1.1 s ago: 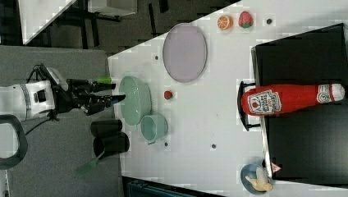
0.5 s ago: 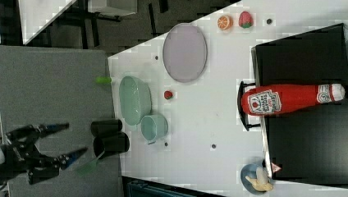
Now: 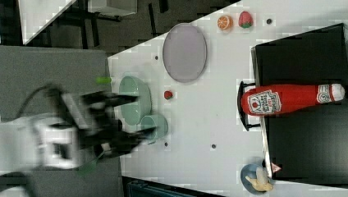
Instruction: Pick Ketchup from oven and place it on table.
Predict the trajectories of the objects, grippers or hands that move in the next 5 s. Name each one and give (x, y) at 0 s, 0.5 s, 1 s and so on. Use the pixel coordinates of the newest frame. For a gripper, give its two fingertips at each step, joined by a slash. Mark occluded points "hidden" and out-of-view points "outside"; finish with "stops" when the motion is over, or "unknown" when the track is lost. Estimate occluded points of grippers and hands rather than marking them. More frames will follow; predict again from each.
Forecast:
red plush ketchup bottle: (288, 98) (288, 98) (288, 98) (288, 98) (287, 97) (257, 84) (211, 71) (142, 66) (157, 85) (176, 102) (207, 113)
black robot gripper: (138, 98)/(157, 129) (201, 88)/(212, 127) (260, 80)/(264, 125) (263, 83)/(266, 120) (266, 86)/(269, 115) (237, 79)/(247, 104) (195, 72)/(212, 91) (142, 74)/(156, 78) (156, 89)/(168, 94) (175, 104)/(186, 109) (204, 115)/(215, 121)

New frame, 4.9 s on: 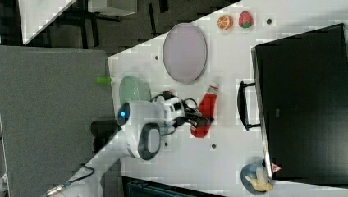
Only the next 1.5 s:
red plush ketchup bottle: (204, 113) (214, 115) stops
black robot gripper: (203, 114)/(214, 120) (207, 117)/(217, 122) (159, 108)/(171, 123) (111, 100)/(125, 124)

